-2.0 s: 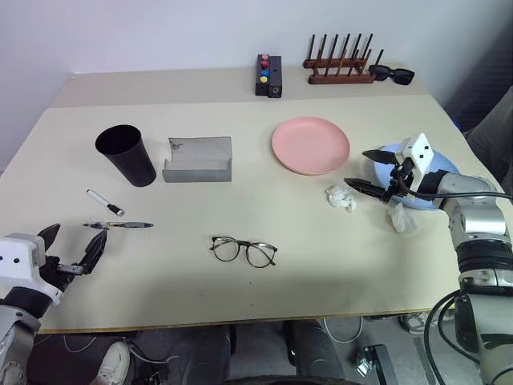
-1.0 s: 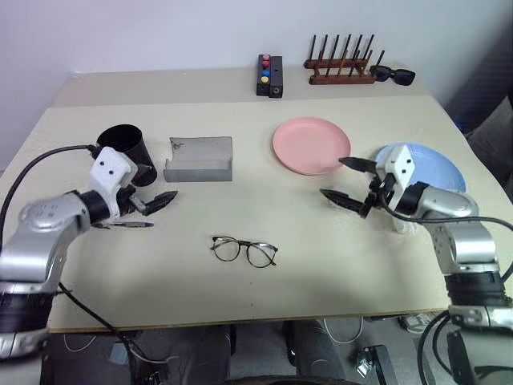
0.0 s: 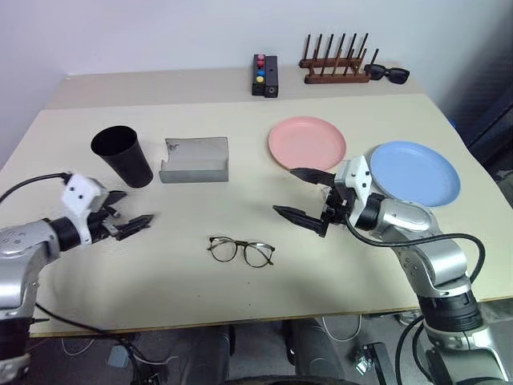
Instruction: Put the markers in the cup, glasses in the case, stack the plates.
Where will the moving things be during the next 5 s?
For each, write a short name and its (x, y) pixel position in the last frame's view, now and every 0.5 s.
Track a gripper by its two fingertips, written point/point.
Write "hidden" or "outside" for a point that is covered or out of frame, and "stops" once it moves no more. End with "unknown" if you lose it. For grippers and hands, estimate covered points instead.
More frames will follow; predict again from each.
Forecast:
dark ballpoint pen: (119, 225) (119, 225) (119, 225) (119, 225) hidden hidden hidden hidden hidden (59, 74) (95, 91)
white marker with black cap: (106, 202) (106, 202) hidden hidden (109, 198) (124, 189) stops
left gripper: (127, 193)/(154, 216) (87, 205)/(123, 204) (90, 200)/(129, 198) (102, 217)/(137, 210) (96, 226)/(123, 219) (81, 234)/(100, 228) (72, 234)/(81, 231) (66, 236)/(71, 234) (67, 234)/(72, 233) (61, 80)/(68, 79) (96, 98)/(102, 97)
right gripper: (289, 171)/(273, 206) (252, 178)/(244, 221) (232, 188)/(226, 233) (231, 188)/(224, 233) (231, 188)/(224, 233) (231, 188)/(223, 233) (230, 188)/(222, 233) (228, 188)/(220, 233) (228, 188)/(220, 233) (224, 155)/(208, 198) (229, 143)/(209, 183)

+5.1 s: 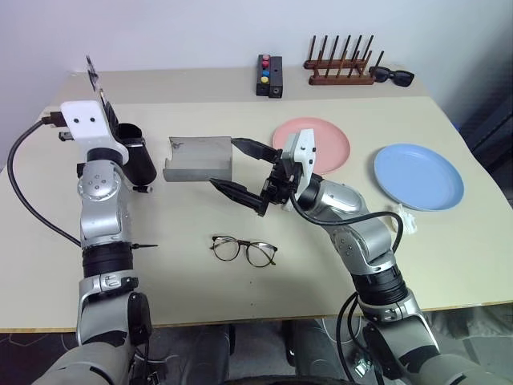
dark ballpoint pen: (102, 95) hidden hidden (134, 150) stops
white marker with black cap: (124, 189) (124, 189) (124, 189) (124, 189) (124, 189) (124, 189) hidden hidden hidden (91, 94) (94, 111)
left gripper: (103, 102)/(108, 100) (95, 111)/(127, 107) (52, 121)/(92, 110) (43, 153)/(81, 139) (88, 184)/(116, 176) (98, 190)/(116, 183) (90, 182)/(96, 181) (35, 156)/(41, 154) (46, 75)/(52, 73) (81, 73)/(87, 71) (78, 97)/(94, 93)

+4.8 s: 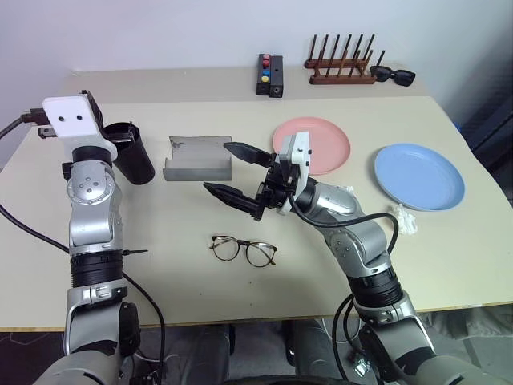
white marker with black cap: (94, 111) hidden (117, 163) stops
grey glasses case: (198, 160) (198, 160) (193, 161) (192, 161) (197, 167) (210, 181) (223, 195) stops
left gripper: (83, 92)/(90, 91) (71, 104)/(100, 96) (141, 123)/(171, 136) (171, 140)/(190, 174) (177, 160)/(188, 193) (191, 187)/(198, 207) (204, 214)/(208, 222) (205, 213)/(210, 230) (221, 200)/(221, 238) (240, 223)/(233, 262) (244, 238)/(237, 264)
right gripper: (223, 144)/(203, 184) (223, 144)/(203, 184) (228, 143)/(209, 183) (231, 144)/(212, 183) (235, 151)/(217, 190) (241, 168)/(228, 208) (248, 184)/(238, 226) (254, 195)/(247, 237) (273, 199)/(265, 238) (302, 203)/(292, 241) (309, 205)/(298, 242)

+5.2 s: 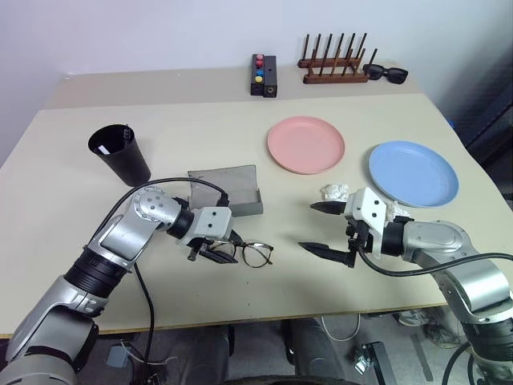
grey glasses case: (225, 193) (228, 193) (230, 193) (230, 193) (230, 197) (229, 201) (230, 204) (231, 208) (232, 212) (234, 216) (235, 217)
round clear-lens eyeglasses: (239, 251) (241, 238) (229, 198) (222, 196) (224, 196) (227, 197) (228, 200) (229, 205) (230, 209) hidden hidden
left gripper: (244, 243)/(238, 262) (243, 239)/(241, 243) (233, 200)/(232, 205) (227, 199)/(226, 203) (225, 177)/(228, 189) (224, 155)/(230, 176) (222, 165)/(226, 180) (223, 181)/(224, 189) (224, 191)/(223, 194) (226, 179)/(225, 183) (226, 184)/(226, 188)
right gripper: (309, 205)/(298, 243) (308, 204)/(296, 242) (307, 205)/(295, 243) (301, 205)/(290, 242) (300, 204)/(288, 241) (298, 203)/(286, 241) (296, 203)/(285, 241) (295, 203)/(284, 241) (294, 201)/(283, 239) (295, 189)/(283, 226) (305, 164)/(287, 197)

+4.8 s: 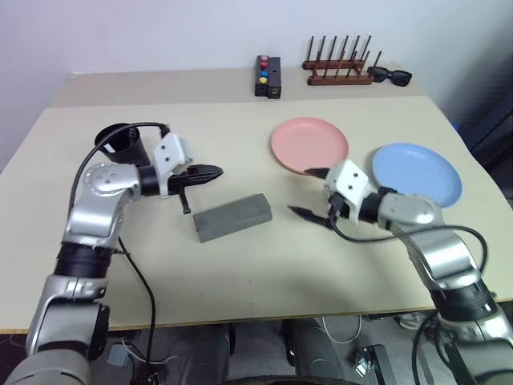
pink plate: (310, 145) (311, 144) (336, 138) (420, 139) (421, 168) (422, 174) stops
crumpled white tissue: hidden hidden hidden (341, 197) (341, 197) (352, 184) (369, 162) (396, 175) (402, 180) stops
crumpled white tissue: hidden hidden hidden (402, 218) (402, 218) hidden (402, 218) (402, 218) (402, 218) (403, 217) (406, 184)
left gripper: (224, 169)/(223, 172) (231, 199)/(231, 202) (241, 194)/(241, 198) (256, 189)/(257, 192) (268, 189)/(269, 192) (269, 189)/(270, 192) (268, 189)/(269, 192) (270, 189)/(270, 192) (275, 192)/(276, 195) stops
right gripper: (304, 171)/(288, 206) (305, 159)/(290, 184) (323, 163)/(318, 170) (395, 161)/(389, 170) (391, 161)/(371, 178) (369, 164)/(353, 178) (372, 159)/(365, 165) (416, 159)/(397, 165) (417, 199)/(388, 214) (407, 214)/(392, 222) (415, 182)/(403, 185)

